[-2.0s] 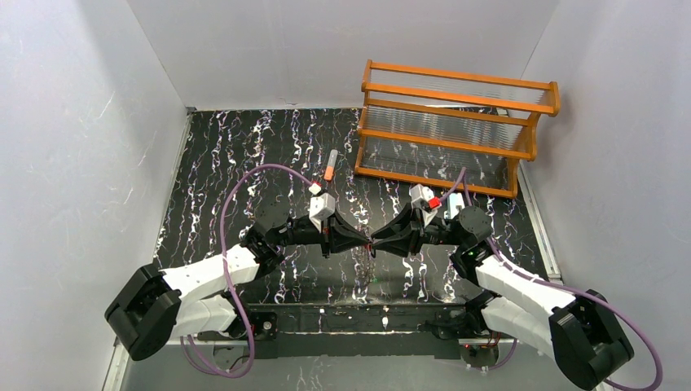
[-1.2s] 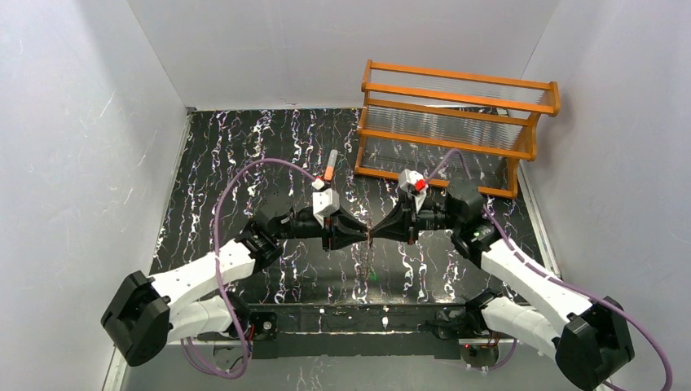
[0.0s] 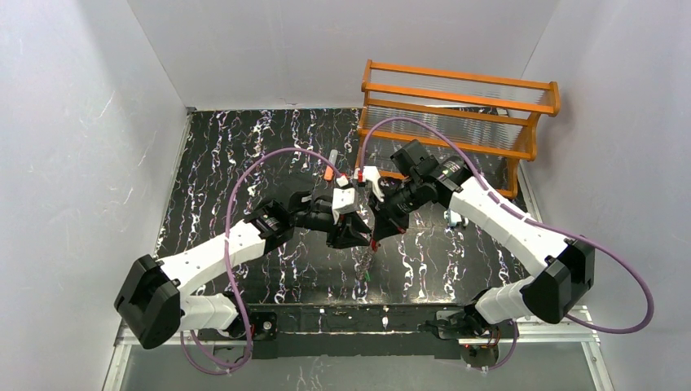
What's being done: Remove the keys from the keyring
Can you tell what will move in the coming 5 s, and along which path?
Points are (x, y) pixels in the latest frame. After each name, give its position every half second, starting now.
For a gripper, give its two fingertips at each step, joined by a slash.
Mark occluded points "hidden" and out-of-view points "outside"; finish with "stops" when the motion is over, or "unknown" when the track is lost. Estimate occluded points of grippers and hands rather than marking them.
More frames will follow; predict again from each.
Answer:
large metal keyring with red clasp: (367, 261) (368, 259) (368, 258) (366, 262) (366, 262) (365, 262) (364, 262) (368, 261) (355, 264) (354, 250) (363, 241)
key with green tag: (366, 275) (365, 278) (364, 281) hidden hidden hidden hidden (381, 274) (365, 272) (353, 260) (353, 257)
robot's left gripper: (371, 233)/(371, 243) (372, 238)/(372, 240) (366, 244)/(366, 245) (368, 238)/(368, 240) (368, 239)/(368, 241) (368, 238)/(368, 240) (368, 240)/(368, 242) (369, 235)/(369, 237) (369, 234)/(369, 236) (365, 225)/(367, 232) (355, 209)/(361, 225)
robot's right gripper: (373, 238)/(373, 238) (373, 241)/(373, 241) (381, 238)/(383, 227) (375, 243)/(375, 230) (372, 241)/(372, 236) (371, 242)/(371, 242) (368, 245)/(368, 244) (370, 246)/(369, 235) (367, 240)/(367, 234) (369, 232)/(369, 232) (374, 226)/(374, 226)

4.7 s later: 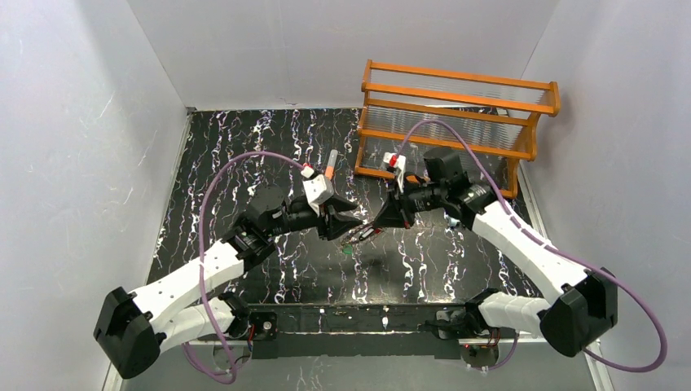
large metal keyring with red clasp: (358, 235) (367, 245) (362, 253) (361, 257) (360, 260) (358, 258) (354, 255) (346, 252) (356, 252) (360, 254) (354, 255)
key with green tag: (348, 251) (358, 263) (349, 268) (349, 275) (357, 274) (371, 271) (367, 268) (360, 267) (370, 270) (369, 273) (355, 272)
robot's left gripper: (358, 207)/(363, 220) (357, 215)/(362, 232) (364, 226)/(366, 241) (368, 237)/(368, 239) (366, 239)/(366, 241) (360, 233)/(361, 234) (358, 224)/(359, 225) (363, 231)/(364, 233) (358, 227)/(359, 228) stops
robot's right gripper: (372, 224)/(372, 224) (372, 230)/(372, 230) (366, 237)/(366, 237) (368, 241)/(368, 241) (372, 249)/(375, 236) (366, 239)/(372, 227) (356, 244)/(360, 235) (349, 245)/(349, 245) (365, 239)/(370, 230) (369, 240)/(377, 227) (355, 244)/(364, 224)

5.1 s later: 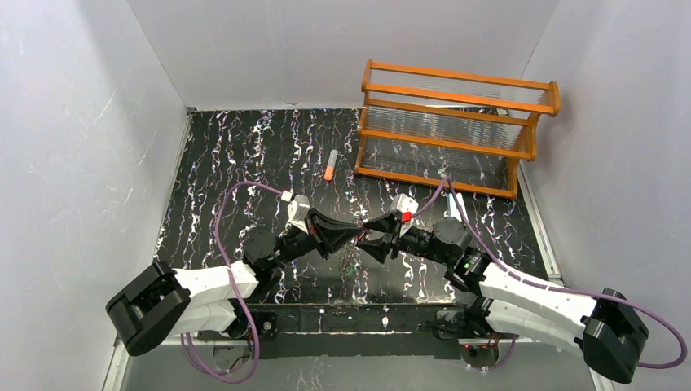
key with green tag: (350, 271) (358, 274) (360, 274) (360, 274) (364, 272) (372, 266) (366, 269) (361, 268) (356, 279) (362, 281) (367, 274)
robot's right gripper: (354, 241)/(362, 224) (349, 240)/(355, 225) (355, 237)/(359, 224) (355, 239)/(358, 228) (358, 234)/(361, 224) (358, 230)/(358, 230) (361, 225)/(361, 225) (363, 232)/(363, 232) (363, 238)/(363, 238) (367, 244)/(369, 228) (366, 235)/(366, 234)

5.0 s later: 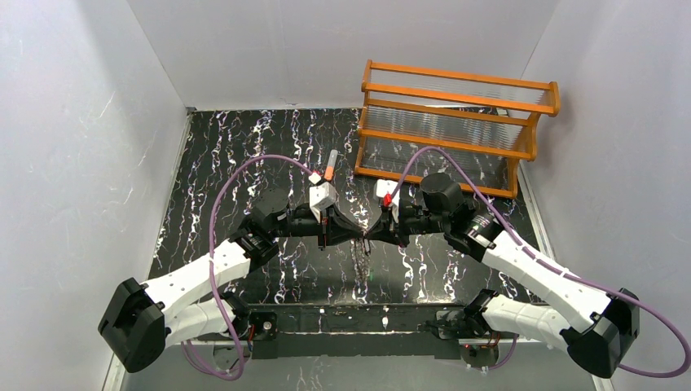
large metal keyring with red clasp: (360, 259) (356, 256) (346, 250) (333, 242) (320, 234) (320, 231) (323, 232) (327, 236) (336, 244) (347, 259) (347, 271)
key with green tag: (367, 273) (357, 272) hidden hidden hidden hidden hidden hidden hidden (359, 277) (351, 293)
key with black and white tag: (367, 246) (363, 242) (367, 239) (375, 237) (383, 234) (381, 222) stops
robot's left gripper: (364, 232)/(364, 234) (361, 227)/(362, 228) (361, 217)/(361, 218) (333, 206)/(334, 207) (314, 207)/(316, 208) (312, 206)/(314, 207) (313, 208)/(315, 209) (321, 213)/(322, 214) (332, 222)/(333, 224) (344, 234)/(345, 235) (350, 250)/(350, 251)
robot's right gripper: (366, 235)/(366, 235) (364, 236)/(364, 236) (362, 234)/(362, 234) (377, 224)/(377, 224) (386, 228)/(386, 228) (373, 221)/(388, 218) (381, 201)/(406, 196) (376, 218)/(398, 206) (369, 236)/(384, 219) (365, 246)/(376, 226) (353, 256)/(363, 234)

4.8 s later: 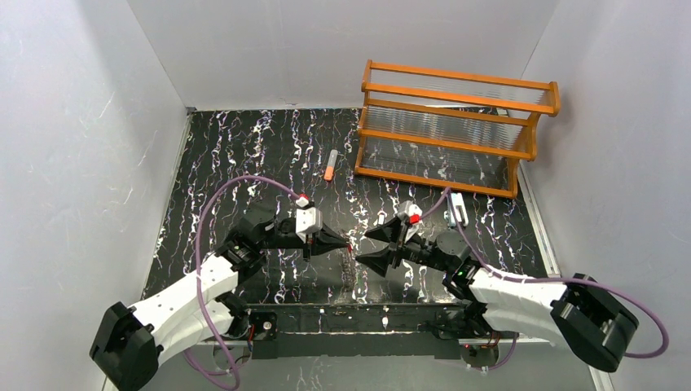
large metal keyring with red clasp: (348, 270) (347, 274) (345, 275) (346, 274) (348, 269) (346, 254) (349, 252) (351, 248) (353, 250) (354, 257) (355, 263)
key with green tag: (353, 291) (346, 299) (341, 297) (348, 295) (351, 287) (329, 271) (343, 272) (344, 268) (342, 268) hidden hidden
robot's left gripper: (348, 242)/(348, 244) (349, 251)/(349, 253) (349, 254)/(349, 256) (349, 253)/(348, 255) (346, 254)/(346, 256) (340, 243)/(341, 254) (340, 231)/(342, 243) (339, 210)/(342, 222) (345, 224)/(346, 238) stops
robot's right gripper: (356, 254)/(365, 233) (353, 255)/(363, 233) (347, 265)/(355, 243) (349, 253)/(350, 250) (354, 248)/(354, 248) (356, 238)/(356, 238) (361, 239)/(361, 239) (359, 231)/(359, 231) (360, 236)/(360, 236) stops

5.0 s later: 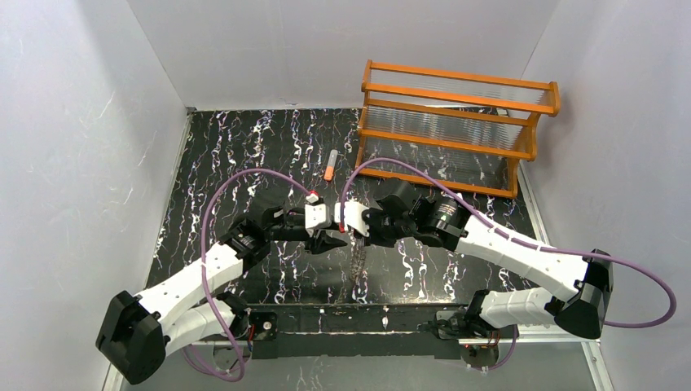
robot's left gripper: (347, 229)/(348, 243) (343, 226)/(347, 239) (351, 232)/(354, 245) (353, 235)/(355, 248) (355, 239)/(356, 250) (357, 238)/(358, 248) (358, 236)/(360, 246) (361, 237)/(363, 247) (365, 231)/(367, 244) (371, 238)/(371, 251) (374, 241)/(374, 249)
robot's right gripper: (362, 237)/(362, 237) (363, 237)/(363, 237) (366, 240)/(366, 240) (366, 242)/(366, 242) (366, 242)/(366, 242) (367, 244)/(367, 244) (376, 247)/(376, 247) (375, 244)/(375, 244) (375, 246)/(375, 246) stops

